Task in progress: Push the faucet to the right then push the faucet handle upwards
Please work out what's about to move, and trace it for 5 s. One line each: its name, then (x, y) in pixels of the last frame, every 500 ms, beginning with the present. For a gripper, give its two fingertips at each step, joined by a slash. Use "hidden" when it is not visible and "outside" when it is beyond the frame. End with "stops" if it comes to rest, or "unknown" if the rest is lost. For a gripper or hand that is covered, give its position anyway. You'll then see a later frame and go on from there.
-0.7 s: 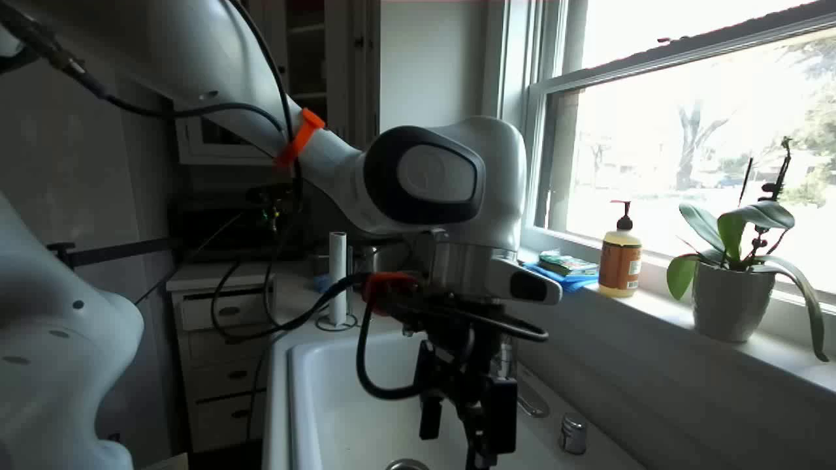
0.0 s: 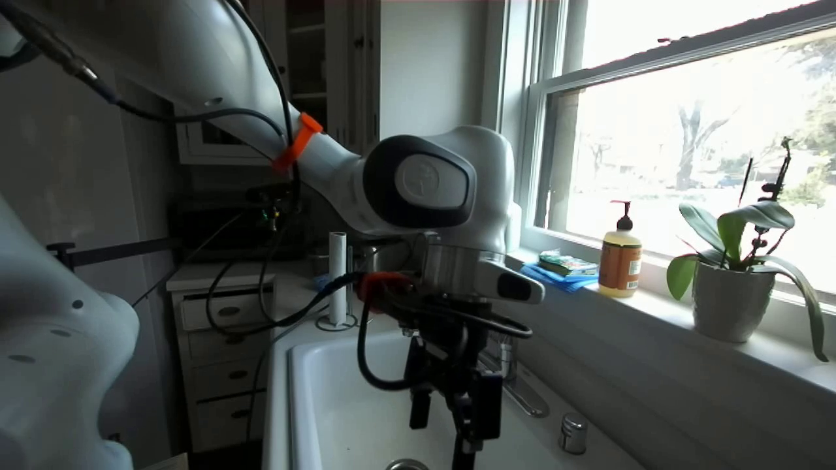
chrome faucet spout: hidden hidden hidden (449, 342) (449, 342) (451, 344) (459, 352) (473, 361) stops
gripper: outside/(420, 429) (411, 403)/(386, 369) (409, 366)/(390, 336) (422, 341)/(403, 317) (434, 345)/(416, 323) (444, 351)/(425, 333) (461, 365)/(437, 350) (488, 380)/(460, 364) (495, 383)/(466, 367) (484, 346)/(459, 333) (478, 323)/(455, 310)

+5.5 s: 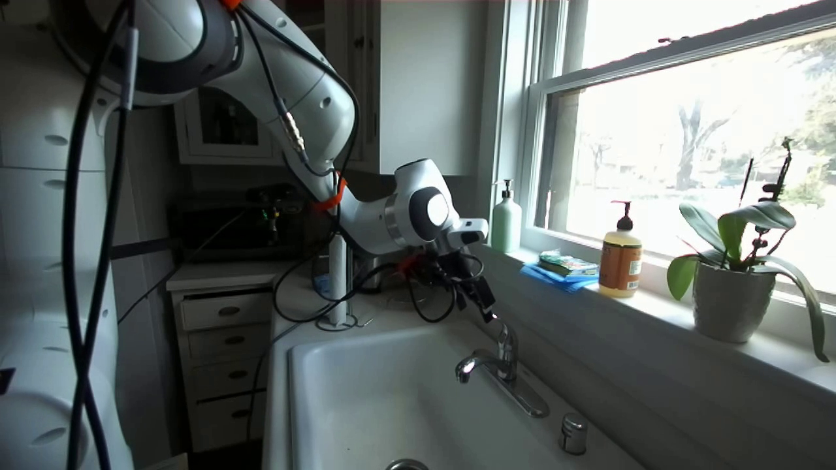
gripper: (488, 318)/(464, 307) (490, 319)/(466, 307) (489, 318)/(471, 309) (486, 312)/(480, 309) (490, 311)/(483, 308) (498, 307)/(491, 305) (502, 307)/(491, 304) (502, 318)/(478, 310) (498, 315)/(471, 308) (487, 306)/(459, 300) (488, 314)/(452, 307)

